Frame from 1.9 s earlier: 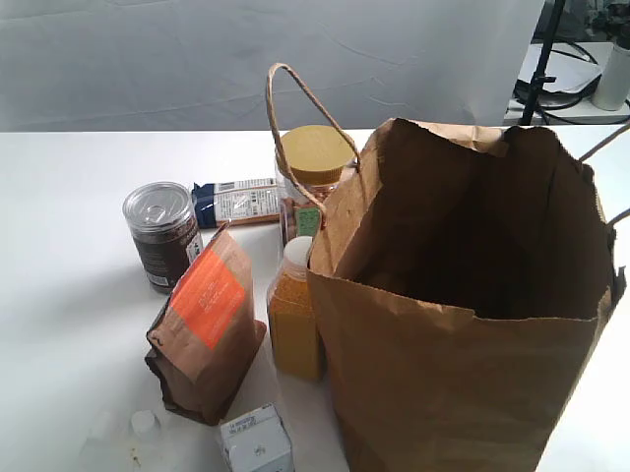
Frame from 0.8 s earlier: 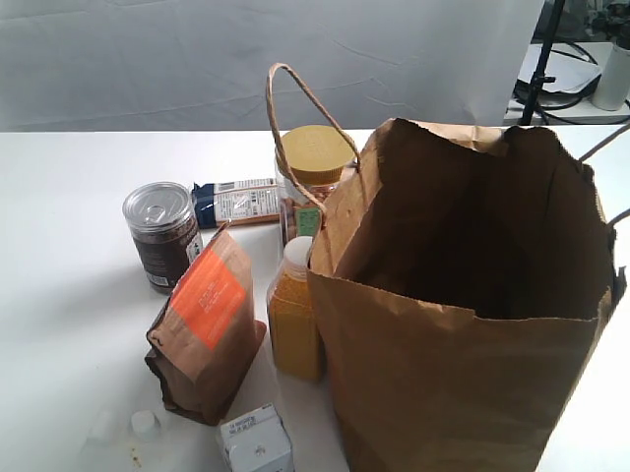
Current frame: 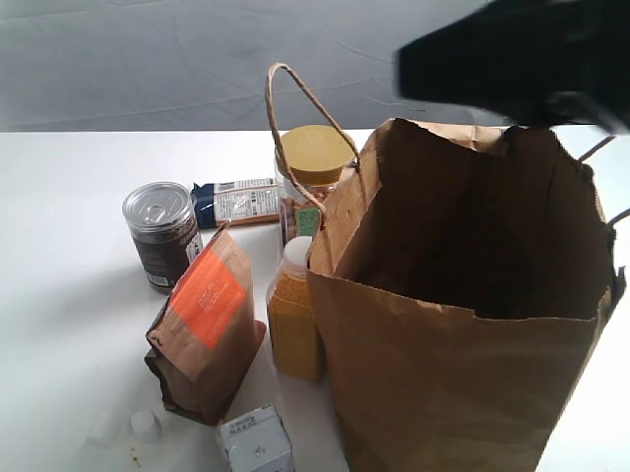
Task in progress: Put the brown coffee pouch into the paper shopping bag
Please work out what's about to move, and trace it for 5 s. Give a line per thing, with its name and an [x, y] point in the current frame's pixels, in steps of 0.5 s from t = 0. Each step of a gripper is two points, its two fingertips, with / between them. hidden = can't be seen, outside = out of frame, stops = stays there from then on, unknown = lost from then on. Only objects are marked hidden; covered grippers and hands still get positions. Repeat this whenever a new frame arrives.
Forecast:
brown coffee pouch with orange label: [205, 328] [205, 328] [205, 328] [205, 328] [204, 332] [166, 297] [99, 198] [99, 49] [362, 29] [519, 79] [553, 187]
robot's right gripper: [404, 75]/[404, 75] [67, 129]/[67, 129] [142, 234]/[168, 237] [134, 276]/[204, 283] [155, 303]/[210, 306] [171, 286]/[188, 287] [65, 144]/[94, 148] outside outside outside [570, 146]/[582, 146]

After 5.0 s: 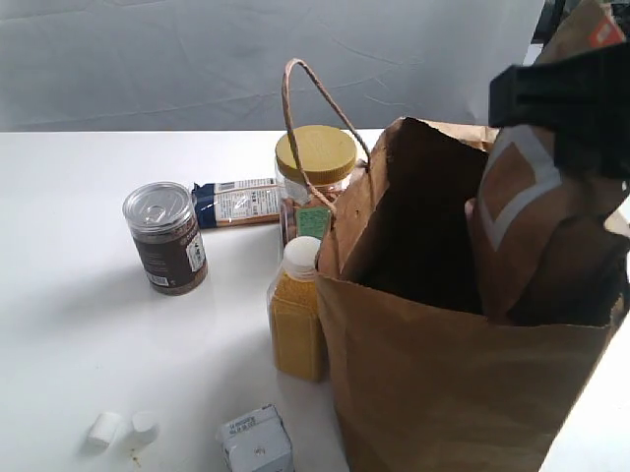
brown coffee pouch with orange label: [553, 187] [492, 261] [448, 332] stops
robot's right gripper: [570, 146]/[582, 146] [471, 191]/[513, 191] [495, 107]/[525, 112] outside outside outside outside outside outside stops

